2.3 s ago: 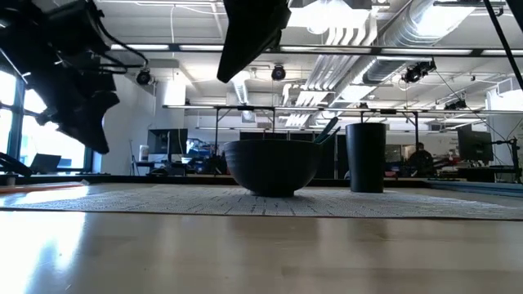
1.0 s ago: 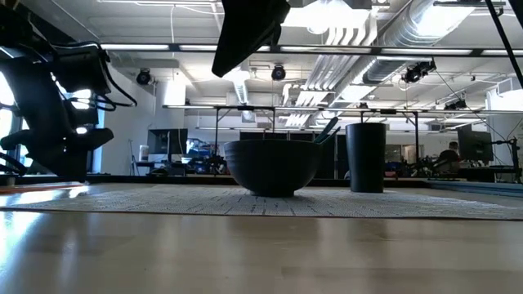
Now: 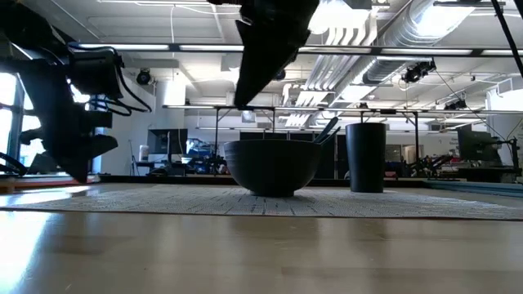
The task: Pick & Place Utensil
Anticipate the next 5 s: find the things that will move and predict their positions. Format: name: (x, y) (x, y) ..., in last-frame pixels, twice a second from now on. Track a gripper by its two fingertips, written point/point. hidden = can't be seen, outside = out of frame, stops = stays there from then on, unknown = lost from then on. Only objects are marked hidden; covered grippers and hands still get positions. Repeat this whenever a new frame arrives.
orange straw: (41, 187) (50, 151) (59, 115) (69, 78) (74, 87) (80, 95) (177, 74) (306, 51) (360, 74) (363, 111) (355, 120)
robot's left gripper: (83, 179)/(84, 179) (150, 122)/(150, 122) (157, 29)/(157, 29) outside outside outside outside (127, 2)/outside stops
robot's right gripper: (238, 103)/(238, 103) (167, 80)/(169, 80) (141, 56)/(154, 62) outside/(125, 17) outside/(119, 7) (115, 4)/(115, 5) (187, 12)/(188, 12) outside (356, 21)/(356, 21) (355, 76)/(358, 76) (348, 43)/(357, 46)

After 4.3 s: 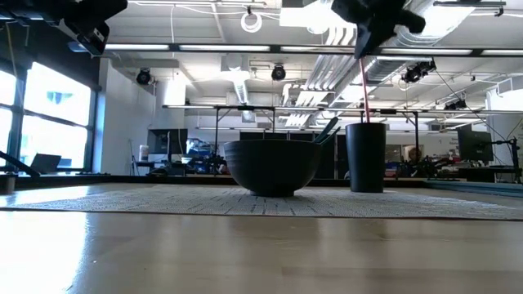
orange straw: (366, 107) (358, 116) (350, 126) stops
robot's left gripper: (128, 3)/outside (128, 4)/outside (129, 10)/outside (136, 25)/(128, 15) (152, 58)/(147, 51) (148, 54)/(140, 48) (137, 57)/(126, 50) (135, 81)/(126, 75) (134, 83)/(123, 78) (137, 62)/(128, 57) (128, 71)/(117, 64)
robot's right gripper: (355, 57)/(356, 57) (349, 64)/(357, 66) (354, 17)/(360, 21) outside/(352, 7) (384, 6)/(381, 13) (396, 47)/(396, 48) (411, 43)/(411, 43) (406, 71)/(406, 71) (402, 78)/(402, 78) stops

